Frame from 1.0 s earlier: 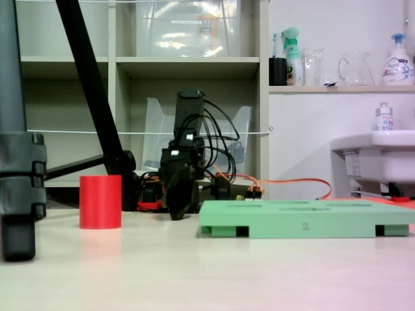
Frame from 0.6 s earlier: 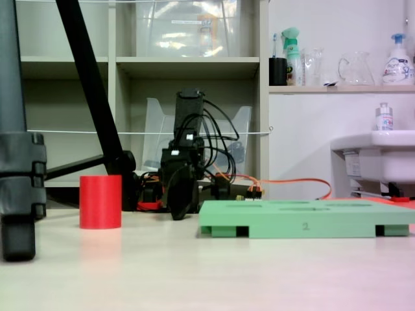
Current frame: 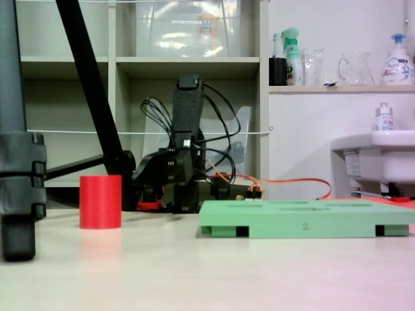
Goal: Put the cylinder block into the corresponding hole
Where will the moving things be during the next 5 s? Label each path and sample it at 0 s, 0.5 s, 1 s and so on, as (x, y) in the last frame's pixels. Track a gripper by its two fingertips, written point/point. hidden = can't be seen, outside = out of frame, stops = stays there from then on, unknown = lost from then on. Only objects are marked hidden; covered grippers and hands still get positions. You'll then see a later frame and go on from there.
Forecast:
red cylinder block: (101, 201) (101, 201) (101, 202) (165, 195) (230, 187) (294, 179) (292, 188) (289, 188) (289, 193) (290, 198) (290, 198)
gripper: (139, 188)/(166, 186) (99, 197)/(138, 193) (74, 204)/(113, 201) (135, 153)/(174, 149) (293, 159)/(317, 157) (295, 179)/(313, 176) (292, 194)/(311, 191) (261, 195)/(287, 191) (257, 179)/(282, 177) (202, 128)/(221, 148) (176, 177)/(177, 201)

